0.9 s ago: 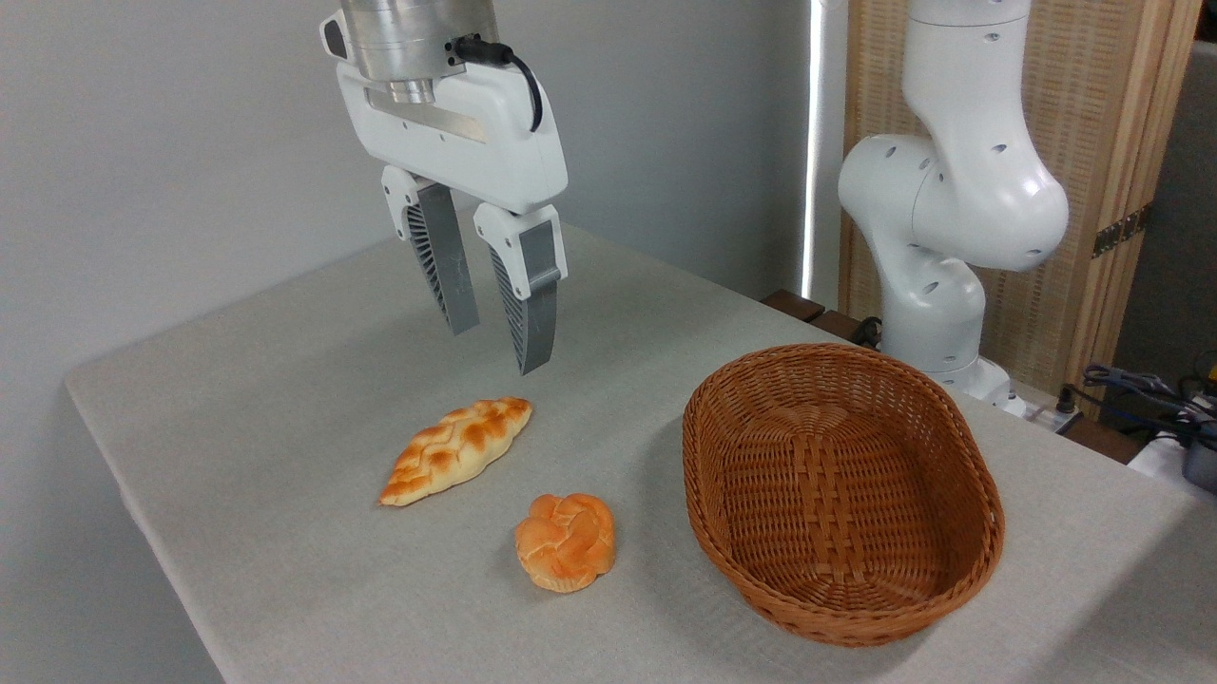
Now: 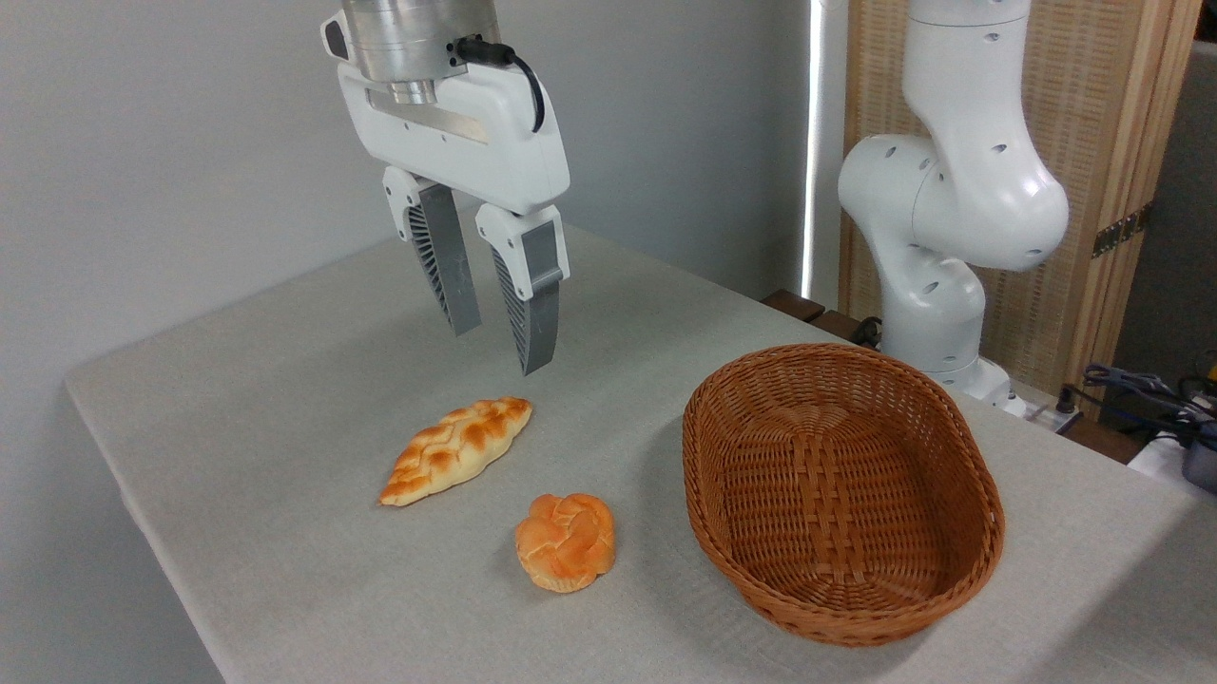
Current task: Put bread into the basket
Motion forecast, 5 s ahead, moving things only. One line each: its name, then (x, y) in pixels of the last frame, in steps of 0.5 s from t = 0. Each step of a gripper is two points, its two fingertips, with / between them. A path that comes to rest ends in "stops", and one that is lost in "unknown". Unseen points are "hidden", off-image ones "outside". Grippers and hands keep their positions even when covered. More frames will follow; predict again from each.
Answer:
long braided bread: (454, 448) (454, 448) (454, 448) (454, 448) (454, 448) (454, 448) (456, 447) (457, 448) (458, 448) (458, 448) (484, 439)
white gripper with gray fingers: (530, 372)/(464, 332) (517, 371)/(462, 331) (512, 418)/(474, 372) (497, 432)/(460, 384) (483, 447)/(447, 395) (485, 452)/(453, 405) (487, 456)/(456, 408) (488, 460)/(460, 412) (489, 465)/(463, 415) (489, 465)/(469, 421) (508, 444)/(500, 425)

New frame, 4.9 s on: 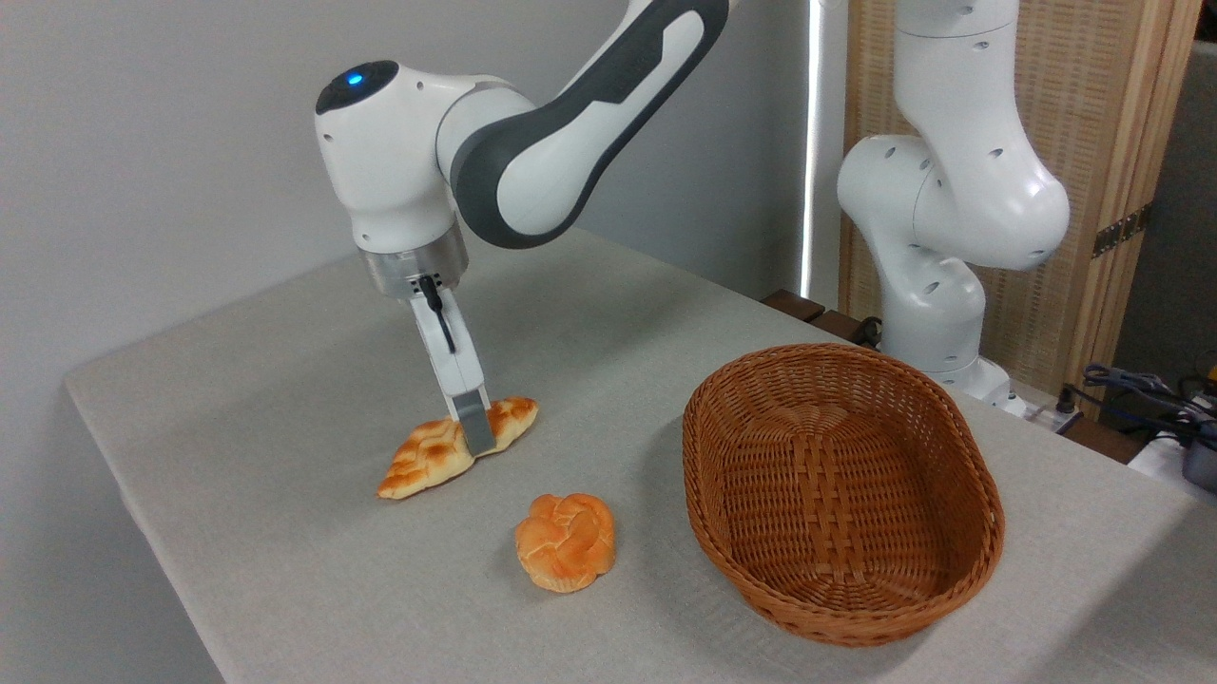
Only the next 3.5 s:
long braided bread: (456, 447) (596, 410) (736, 374) (766, 382) (769, 401) (772, 420) stops
white gripper with gray fingers: (481, 450)/(472, 431) (617, 417)/(612, 398) (752, 383)/(753, 366) (785, 395)/(786, 366) (791, 418)/(792, 374) (797, 442)/(797, 382) (707, 395)/(700, 347) (567, 376)/(515, 329)

